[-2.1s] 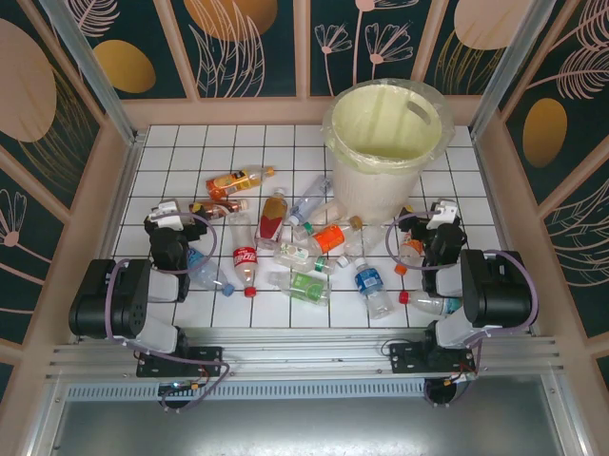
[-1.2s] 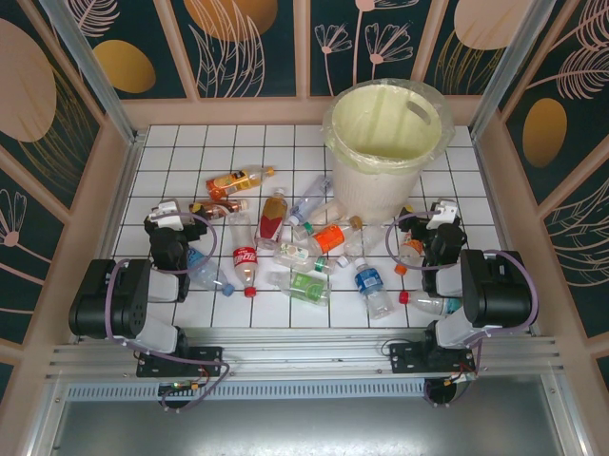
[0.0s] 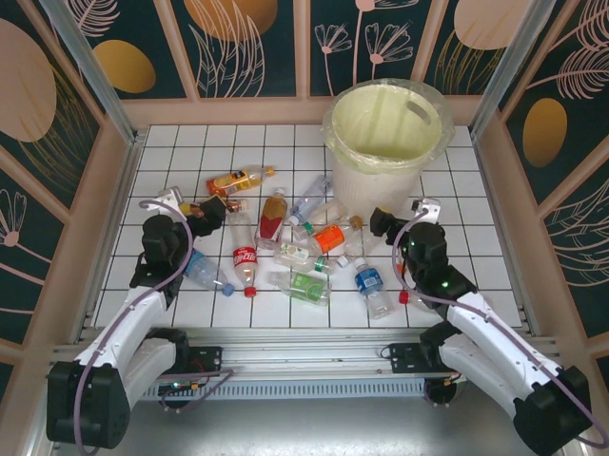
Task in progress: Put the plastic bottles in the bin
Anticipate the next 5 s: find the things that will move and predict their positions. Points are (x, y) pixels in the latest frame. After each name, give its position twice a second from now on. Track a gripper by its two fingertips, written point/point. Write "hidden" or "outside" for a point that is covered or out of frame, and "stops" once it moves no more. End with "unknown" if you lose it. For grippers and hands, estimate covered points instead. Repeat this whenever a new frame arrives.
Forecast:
blue-label water bottle: (373, 289) (373, 289) (373, 289) (373, 289) (373, 289) (369, 287) (354, 268) (326, 232) (354, 164) (377, 110) (380, 112)
robot's left gripper: (188, 205)/(216, 197) (238, 213)/(255, 214) (248, 212)/(264, 215) (248, 213)/(264, 216) (249, 214)/(265, 216) (249, 214)/(265, 216) (265, 212)/(280, 215) (288, 210)/(296, 214) (277, 195)/(287, 210) (274, 172)/(289, 195) (276, 174)/(293, 195)
robot's right gripper: (381, 208)/(414, 215) (358, 254)/(390, 260) (359, 288)/(390, 291) (358, 300)/(389, 300) (358, 298)/(386, 299) (359, 299)/(381, 299) (342, 271)/(363, 270) (316, 250)/(334, 243) (335, 183)/(355, 178) (368, 119)/(391, 117) (380, 115)/(401, 114)

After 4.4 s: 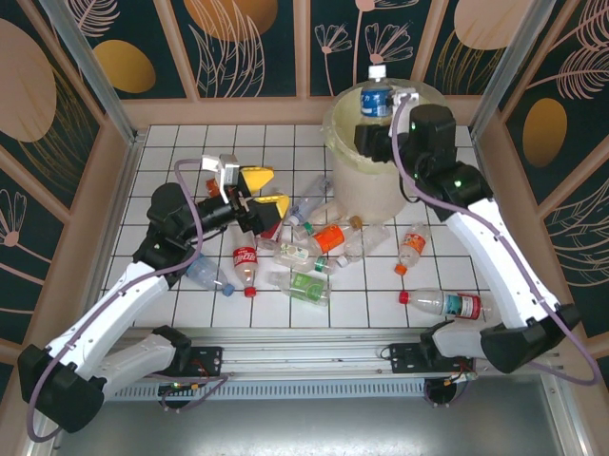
blue-label water bottle: (377, 109) (380, 112) (382, 114) (383, 118) (379, 123) (376, 132) (373, 139) hidden hidden hidden hidden
robot's left gripper: (273, 174)/(288, 197) (277, 174)/(293, 195) (276, 174)/(295, 192) (278, 175)/(296, 192) (279, 175)/(297, 192) (280, 177)/(298, 193) (280, 178)/(298, 194) (280, 179)/(298, 194) (276, 179)/(296, 195) (273, 181)/(293, 200) (272, 193)/(291, 215)
robot's right gripper: (360, 128)/(383, 125) (381, 114)/(402, 112) (378, 126)/(397, 126) (376, 138)/(394, 138) (372, 142)/(390, 143) (370, 151)/(388, 151) (367, 155)/(389, 155) (366, 150)/(391, 150) (373, 123)/(401, 124) (372, 125)/(402, 124) (356, 175)/(384, 170)

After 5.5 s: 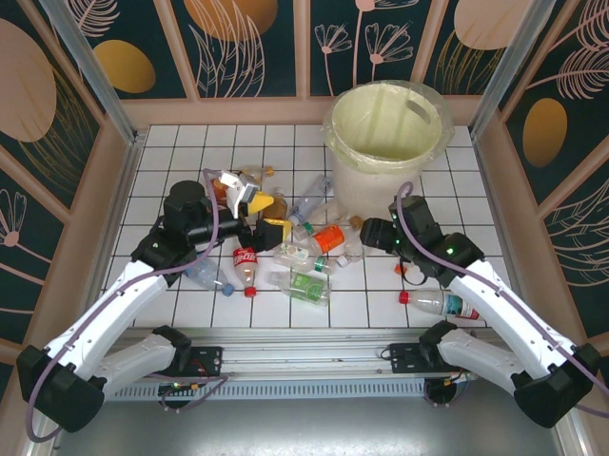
small orange-capped bottle: (412, 247) (412, 247) (412, 247) (413, 247) (422, 241) (445, 211) (448, 150) (415, 104) (390, 111) (383, 129) hidden
robot's left gripper: (273, 201)/(290, 224) (277, 208)/(291, 229) (282, 209)/(293, 228) (284, 209)/(295, 226) (284, 209)/(295, 227) (283, 203)/(292, 223) (281, 194)/(289, 218) (273, 186)/(286, 206) (268, 188)/(286, 203) (269, 193)/(287, 207) (269, 197)/(289, 210)
robot's right gripper: (368, 229)/(394, 235) (405, 238)/(428, 254) (411, 234)/(431, 249) (406, 238)/(423, 250) (413, 233)/(428, 244) (444, 206)/(459, 218) (450, 144)/(470, 154) (402, 84)/(425, 87) (378, 109)/(398, 111) (370, 129)/(390, 131) (367, 141)/(387, 142)

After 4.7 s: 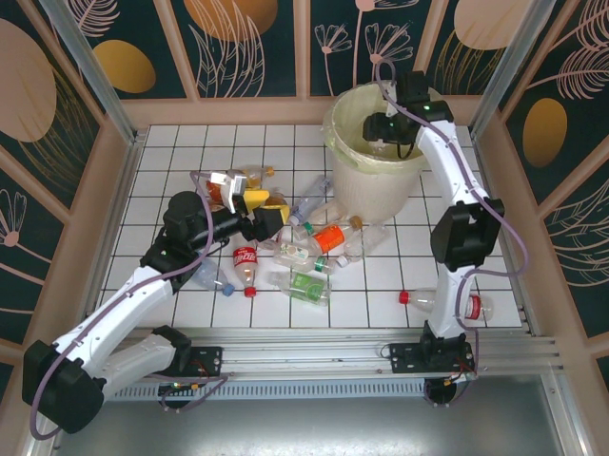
clear white-capped bottle: (364, 243) (364, 243) (364, 243) (364, 243) (364, 243) (364, 243) (364, 243) (364, 243) (365, 244) (369, 246) (384, 242)
robot's left gripper: (269, 194)/(288, 208) (270, 199)/(290, 212) (270, 199)/(290, 212) (276, 201)/(295, 214) (289, 212)/(307, 227) (296, 217)/(310, 236) (294, 215)/(308, 236) stops
robot's right gripper: (369, 133)/(388, 135) (366, 142)/(388, 144) (365, 133)/(389, 135) (374, 122)/(400, 123) (389, 161)/(415, 164) (388, 222)/(409, 236) (374, 239)/(394, 258) (362, 238)/(381, 258) (359, 234)/(374, 250) (358, 235)/(372, 250) (378, 233)/(390, 245)

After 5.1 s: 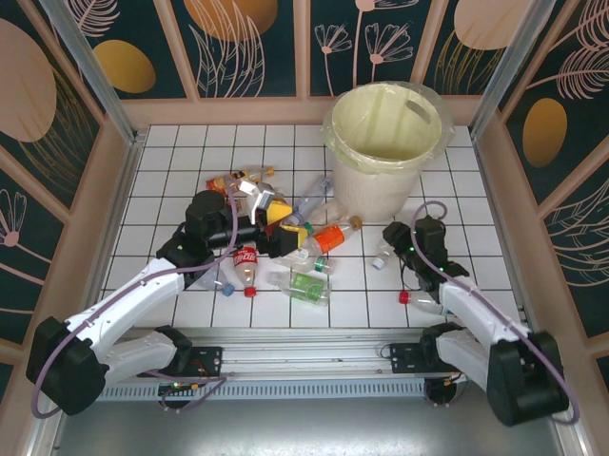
clear white-capped bottle: (394, 238) (425, 231) (445, 183) (429, 134) (409, 103) (391, 107) (383, 124) hidden hidden hidden hidden
robot's left gripper: (292, 211)/(306, 231) (291, 210)/(304, 230) (290, 206)/(302, 227) (291, 204)/(304, 224) (291, 202)/(306, 219) (294, 194)/(311, 208) (297, 194)/(314, 204) (297, 189)/(313, 202) stops
robot's right gripper: (389, 230)/(401, 242) (422, 223)/(435, 236) (444, 172)/(459, 185) (423, 126)/(441, 135) (402, 91)/(422, 96) (382, 100)/(401, 104) (371, 120)/(390, 122) (367, 128)/(387, 131) (365, 122)/(391, 126) (369, 115)/(396, 119) (375, 110)/(404, 111)

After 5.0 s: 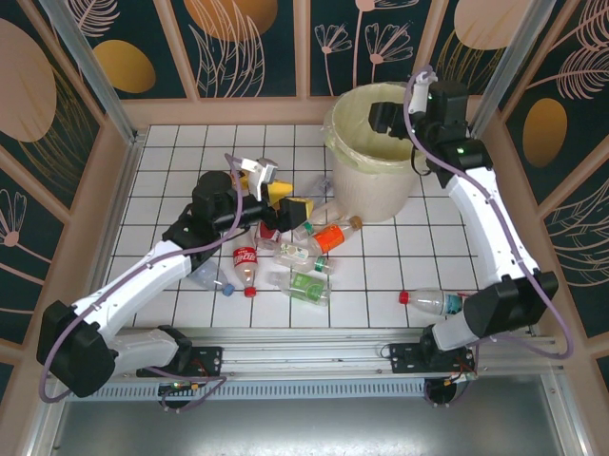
orange-label bottle with gold cap: (330, 237) (330, 237) (330, 237) (330, 237) (330, 237) (330, 237) (332, 237) (333, 237) (333, 233) (335, 230) (341, 230)
robot's left gripper: (293, 188)/(312, 203) (284, 195)/(307, 212) (283, 210)/(307, 224) (297, 212)/(320, 227) (314, 226)/(330, 237) (319, 232)/(333, 242) (317, 236)/(334, 248) (320, 238)/(334, 247) (321, 237)/(335, 245) (322, 238)/(336, 245) (332, 240)/(345, 247)
robot's right gripper: (375, 109)/(404, 110) (381, 147)/(409, 147) (375, 198)/(399, 199) (372, 222)/(393, 226) (377, 229)/(396, 236) (377, 232)/(397, 239) (377, 236)/(396, 243) (377, 235)/(396, 243) (371, 234)/(386, 246) (353, 231)/(367, 244) (343, 225)/(356, 236)

